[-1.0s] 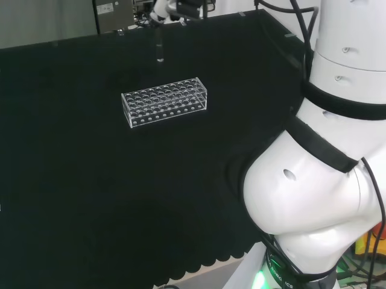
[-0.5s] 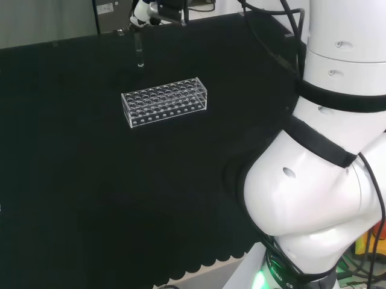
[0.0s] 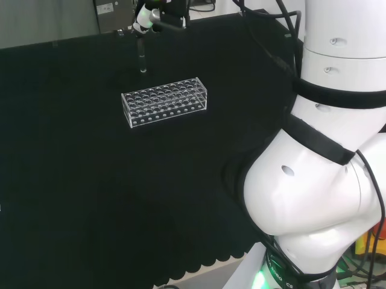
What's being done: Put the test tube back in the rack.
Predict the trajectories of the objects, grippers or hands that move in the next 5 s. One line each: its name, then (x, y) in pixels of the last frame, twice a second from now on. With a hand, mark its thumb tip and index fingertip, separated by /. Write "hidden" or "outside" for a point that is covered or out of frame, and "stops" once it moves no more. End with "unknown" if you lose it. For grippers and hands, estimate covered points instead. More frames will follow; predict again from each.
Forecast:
clear test tube: (141, 52) (143, 55) (144, 58) (143, 61) (136, 70) (136, 72) (137, 74) (140, 75) stops
black and white robot hand: (139, 36)/(138, 31) (141, 39)/(140, 34) (141, 42)/(141, 37) (140, 45)/(139, 40) (133, 54)/(133, 49) (133, 57)/(133, 51) (135, 59)/(135, 53) (137, 60)/(137, 54) stops

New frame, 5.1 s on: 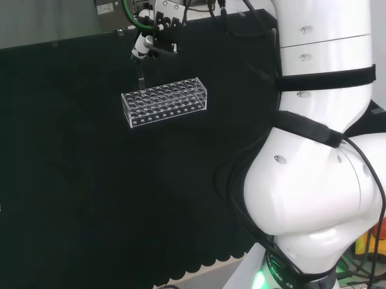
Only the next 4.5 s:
clear test tube: (141, 75) (141, 80) (142, 84) (143, 87) (143, 91) (142, 96) (140, 100) stops
black and white robot hand: (138, 60)/(138, 55) (138, 66)/(137, 60) (140, 70)/(139, 64) (142, 73)/(142, 68) (142, 76)/(142, 71) (140, 82)/(140, 77) (138, 87)/(138, 82) (135, 87)/(137, 82) (131, 85)/(135, 80) (132, 77)/(136, 72)

